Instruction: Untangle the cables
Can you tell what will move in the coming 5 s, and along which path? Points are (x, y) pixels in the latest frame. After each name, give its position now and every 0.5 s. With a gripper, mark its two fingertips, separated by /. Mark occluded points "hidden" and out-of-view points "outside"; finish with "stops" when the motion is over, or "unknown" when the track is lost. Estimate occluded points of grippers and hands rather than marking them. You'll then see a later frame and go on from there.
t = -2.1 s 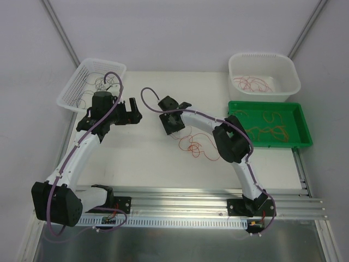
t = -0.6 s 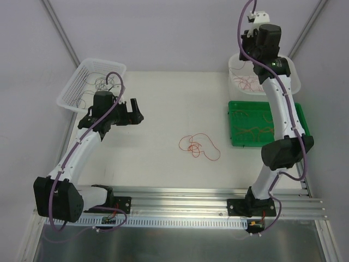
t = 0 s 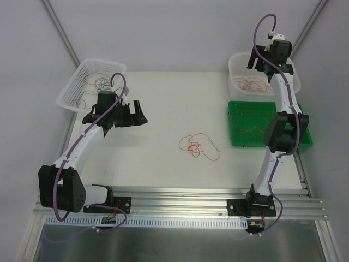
orange cable: (198, 146) (198, 146) (198, 146) (198, 145) (197, 144) (196, 143) (196, 142) (197, 143) (188, 147) (179, 154) (170, 136)
robot's left gripper: (131, 122)/(147, 120) (133, 122)/(148, 121) (136, 123)/(151, 122) (142, 127)/(157, 127) (143, 128)/(158, 128) (144, 129)/(158, 128) (144, 128)/(159, 128) (152, 129)/(166, 132) (163, 129)/(172, 144) (171, 138)/(174, 150) (148, 123)/(148, 123)
robot's right gripper: (249, 63)/(265, 65) (218, 96)/(234, 94) (200, 161)/(211, 156) (194, 156)/(202, 151) (197, 153)/(205, 146) (195, 153)/(197, 150) (195, 131)/(195, 131) (194, 135)/(194, 135) (186, 142)/(186, 142) (181, 147)/(181, 147) (203, 138)/(203, 138)

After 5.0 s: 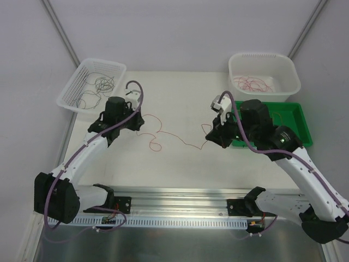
orange cable: (170, 134) (170, 141) (171, 147) (171, 154) (180, 140) (189, 125) (222, 108) (262, 89) (279, 93) (258, 115) (257, 121)
robot's left gripper: (144, 121)/(144, 121) (140, 121)/(141, 121) (164, 132)/(164, 133) (167, 135)/(168, 136) (169, 137)/(170, 138) (157, 123)/(167, 132) (144, 117)/(161, 126) stops
robot's right gripper: (206, 137)/(206, 137) (215, 133)/(215, 133) (186, 148)/(187, 147) (172, 148)/(180, 141) (173, 136)/(174, 135) (193, 115)/(193, 115) (255, 80)/(255, 80) (300, 57)/(300, 57) (301, 59)/(301, 59) (267, 112)/(268, 113) (267, 115)/(281, 126)

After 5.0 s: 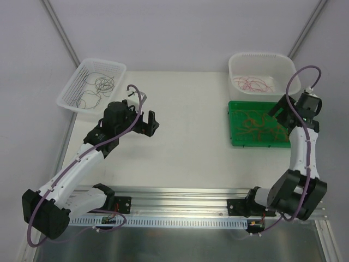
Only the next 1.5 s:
robot's left gripper: (141, 115)/(158, 124) (110, 115)/(131, 120) (72, 142)/(95, 141) (74, 149)/(96, 146)
robot's right gripper: (271, 112)/(286, 124) (286, 122)/(311, 133) (271, 162)/(295, 169) (273, 167)/(298, 174)

